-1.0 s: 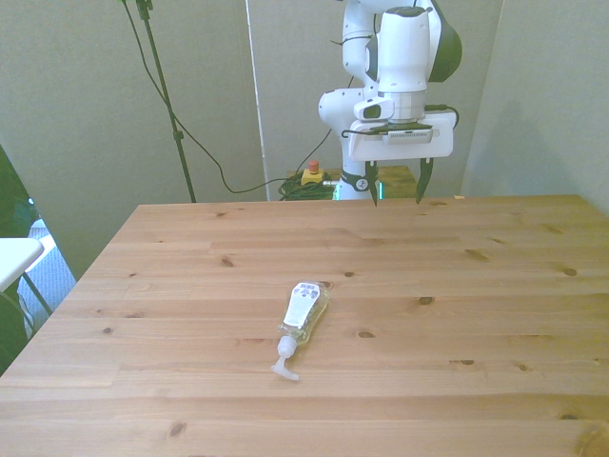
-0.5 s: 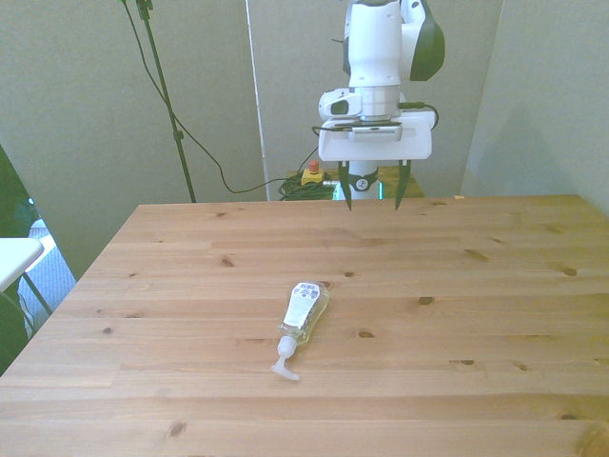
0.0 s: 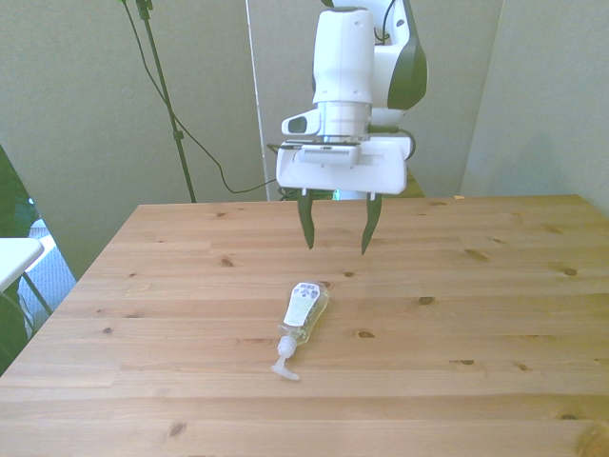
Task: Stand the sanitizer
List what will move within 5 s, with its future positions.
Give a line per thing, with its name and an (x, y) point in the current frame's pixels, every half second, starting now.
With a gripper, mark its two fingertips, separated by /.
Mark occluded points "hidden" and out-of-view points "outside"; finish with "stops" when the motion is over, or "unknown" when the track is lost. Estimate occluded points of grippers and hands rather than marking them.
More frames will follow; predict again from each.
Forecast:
clear sanitizer pump bottle: (300, 323) (300, 323) (300, 323) (300, 323) (300, 323) (299, 323) (314, 325) (351, 329) (389, 334) (401, 334) (398, 332)
white gripper with dark fingers: (310, 249)/(363, 254) (259, 318)/(310, 333) (256, 344)/(305, 362) (259, 353)/(304, 372) (265, 358)/(296, 370) (270, 361)/(287, 368) (288, 351)/(303, 358) (334, 332)/(350, 338) (380, 313)/(397, 318) (393, 303)/(414, 307) (387, 299)/(422, 307)

